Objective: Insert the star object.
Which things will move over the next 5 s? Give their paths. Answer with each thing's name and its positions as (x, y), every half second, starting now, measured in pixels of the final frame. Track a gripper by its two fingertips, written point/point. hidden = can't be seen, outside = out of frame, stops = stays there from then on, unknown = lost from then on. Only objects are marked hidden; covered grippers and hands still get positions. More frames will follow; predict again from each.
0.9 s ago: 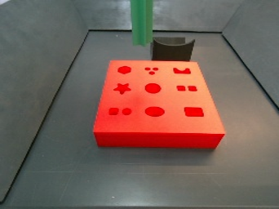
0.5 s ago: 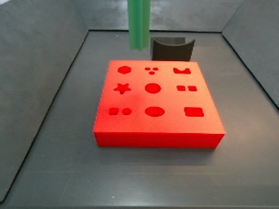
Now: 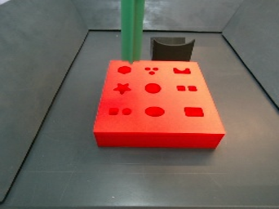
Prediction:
green star peg: (133, 23) (134, 32) (126, 37) (119, 41) (119, 47) (126, 52) (127, 51) (124, 52) (119, 52) (115, 57) (116, 68)
red block with shaped holes: (156, 102) (156, 102) (156, 102) (156, 102) (156, 102) (156, 102) (156, 102) (156, 102) (154, 102) (150, 101) (148, 103)
gripper: outside (147, 9)/(124, 5) (129, 19)/(108, 14) (128, 29)/(108, 25) (128, 32)/(108, 29) (140, 35)/(121, 32) (138, 37)/(118, 33) (135, 39)/(115, 35) (126, 39)/(107, 35) (125, 45)/(107, 40) (125, 57)/(108, 51)

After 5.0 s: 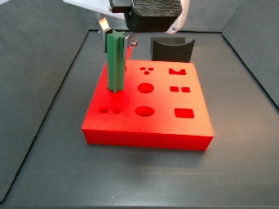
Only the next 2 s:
gripper: (125, 57)/(108, 51) (126, 57)/(110, 51) (127, 56)/(111, 50) (127, 62)/(111, 56) (127, 65)/(111, 59)

